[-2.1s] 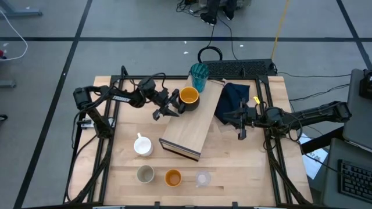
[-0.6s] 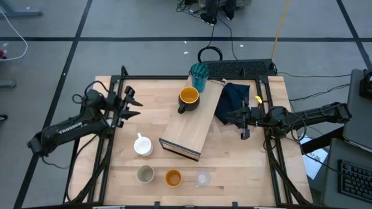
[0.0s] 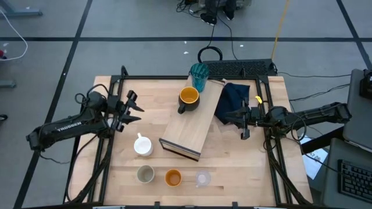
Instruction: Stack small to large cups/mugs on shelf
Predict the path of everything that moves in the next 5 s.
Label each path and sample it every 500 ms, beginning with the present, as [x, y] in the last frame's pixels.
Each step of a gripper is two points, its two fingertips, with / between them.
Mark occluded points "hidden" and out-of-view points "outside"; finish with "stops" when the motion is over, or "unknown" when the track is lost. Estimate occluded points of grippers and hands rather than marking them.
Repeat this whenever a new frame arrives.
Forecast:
robot's left gripper: [144, 111]/[142, 118] [145, 116]/[142, 123] [143, 131]/[141, 139] [144, 150]/[141, 158] [142, 163]/[138, 171] [141, 172]/[138, 179] [143, 171]/[140, 178] [145, 167]/[143, 174] [142, 165]/[142, 171] [141, 162]/[141, 169] [142, 166]/[142, 173]

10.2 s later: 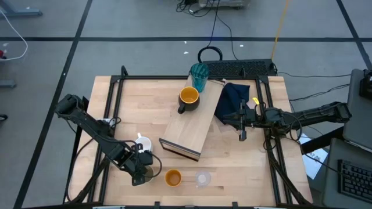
light grey cup: [145, 174] [145, 175] [144, 175] [142, 174] [139, 170] [137, 166] [138, 158] [140, 148] [149, 136] [158, 120] [159, 121]
robot's left gripper: [147, 164]/[147, 171] [147, 168]/[147, 169] [146, 168]/[146, 169] [145, 168]/[145, 168] [142, 166]/[142, 166] [141, 157]/[141, 157] [139, 147]/[139, 147] [141, 138]/[141, 138] [150, 128]/[150, 128] [152, 113]/[152, 113] [154, 116]/[154, 116]

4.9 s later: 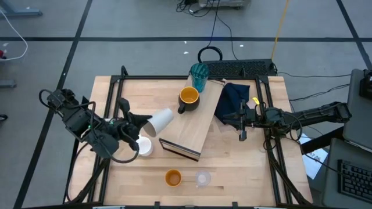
light grey cup: [158, 122] [166, 118] [169, 114] [168, 118] [170, 121] [174, 124] [176, 125] stops
robot's left gripper: [153, 116]/[153, 116] [164, 111]/[164, 111] [168, 102]/[168, 102] [171, 108]/[171, 108] [174, 113]/[174, 113] [178, 116]/[178, 116] [181, 119]/[181, 119] [182, 117]/[182, 117] [181, 117]/[181, 118] [181, 116]/[181, 117] [182, 114]/[180, 118]

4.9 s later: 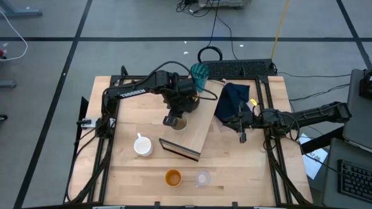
robot's left gripper: [181, 115]/[181, 117] [182, 113]/[180, 118] [176, 109]/[174, 114] [153, 112]/[151, 119] [150, 124]/[148, 130] [149, 133]/[148, 139] [145, 134]/[143, 140] [138, 132]/[136, 138] stops
robot's right gripper: [223, 123]/[223, 120] [223, 123]/[223, 120] [223, 123]/[223, 120] [223, 123]/[223, 120] [223, 123]/[223, 120] [223, 123]/[223, 120] [223, 123]/[223, 120] [226, 118]/[225, 115] [227, 127]/[226, 124] [239, 135]/[237, 130] [218, 148]/[215, 143]

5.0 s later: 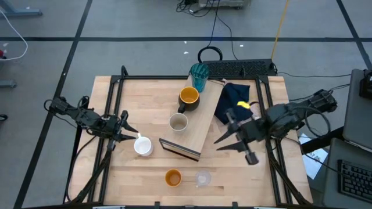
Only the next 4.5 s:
robot's right gripper: [218, 148]/[215, 143] [191, 164]/[189, 160] [182, 168]/[180, 164] [179, 178]/[178, 174] [175, 187]/[174, 183] [175, 188]/[172, 179] [177, 188]/[173, 179] [175, 182]/[172, 173] [176, 179]/[173, 170] [177, 184]/[174, 175]

